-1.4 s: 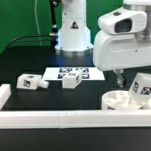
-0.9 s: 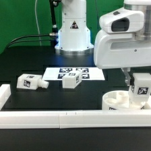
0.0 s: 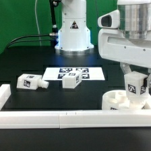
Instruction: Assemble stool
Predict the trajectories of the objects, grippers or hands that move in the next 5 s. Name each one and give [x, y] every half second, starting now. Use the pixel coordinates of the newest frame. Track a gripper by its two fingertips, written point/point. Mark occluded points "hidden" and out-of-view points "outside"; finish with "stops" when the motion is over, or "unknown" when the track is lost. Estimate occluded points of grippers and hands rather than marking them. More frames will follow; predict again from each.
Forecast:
gripper: [132, 82]/[145, 86] [138, 82]/[143, 87] [138, 81]/[146, 88] [131, 72]/outside [128, 72]/outside [124, 68]/outside [126, 72]/[146, 65] [130, 75]/[136, 67] [139, 83]/[129, 74] [138, 85]/[129, 78] [132, 83]/[136, 80]

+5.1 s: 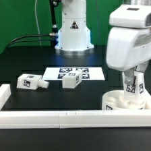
white stool leg: [134, 89] [135, 89] [136, 88] [138, 89] [140, 89] stops
gripper: [131, 83]/[138, 80] [129, 83]/[142, 81] [129, 82]/[145, 83] [132, 81]/[145, 83] [140, 81]/[147, 85] [146, 80]/[146, 85] [145, 77]/[146, 86] [140, 69]/outside [136, 69]/outside [133, 71]/outside [138, 79]/outside

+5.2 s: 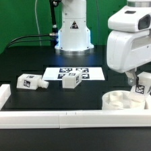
white stool leg: [141, 89] [141, 88] [140, 88] [138, 90] [137, 90] [136, 90] [135, 90] stops
gripper: [136, 83]/outside [138, 85]/[150, 81] [132, 83]/[148, 83] [131, 83]/[146, 85] [134, 82]/[143, 87] [136, 82]/[139, 88] [139, 83]/[135, 89] [141, 70]/[145, 79] [135, 72]/[150, 78] [126, 69]/outside [124, 72]/outside

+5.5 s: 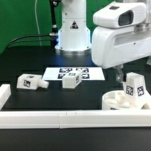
white stool leg: [134, 90] [134, 90] [137, 90] [139, 91] [140, 90] stops
gripper: [124, 81]/[145, 73] [122, 91]/[145, 84] [127, 88]/[141, 87] [136, 86]/[149, 89] [139, 85]/[149, 90] [145, 85]/[144, 91] [145, 79]/[149, 89] [137, 70]/outside [131, 74]/outside [129, 76]/outside [137, 79]/outside

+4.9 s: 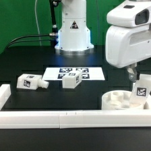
white stool leg: [141, 91] [141, 91] [140, 90] [135, 91] [130, 90] [122, 90] [115, 90] [114, 91] [114, 92] stops
round white stool seat: [123, 103] [123, 103] [122, 102] [119, 100] [121, 99] [121, 99] [122, 101] [123, 101] stops
gripper: [137, 78]/outside [139, 84]/[149, 74] [141, 91]/[144, 82] [133, 90]/[141, 85] [123, 88]/[137, 88] [117, 86]/[132, 89] [110, 85]/[121, 91] [104, 75]/[125, 84] [99, 65]/[122, 72] [87, 62]/[112, 68] [78, 58]/[106, 61]

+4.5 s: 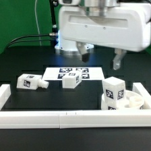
white stool leg: [72, 79] [72, 79] [72, 79] [72, 79] [72, 79] [72, 79] [72, 79] [72, 79] [72, 79] [73, 77] [80, 65]
gripper: [87, 62]/[112, 68] [78, 58]/[106, 61] [63, 61]/[88, 61] [59, 60]/[83, 61] [53, 63]/[75, 64] [56, 69]/[77, 72] [56, 71]/[77, 73] [62, 74]/[80, 77] [64, 75]/[82, 79] [68, 76]/[77, 78] [77, 56]/[88, 56]

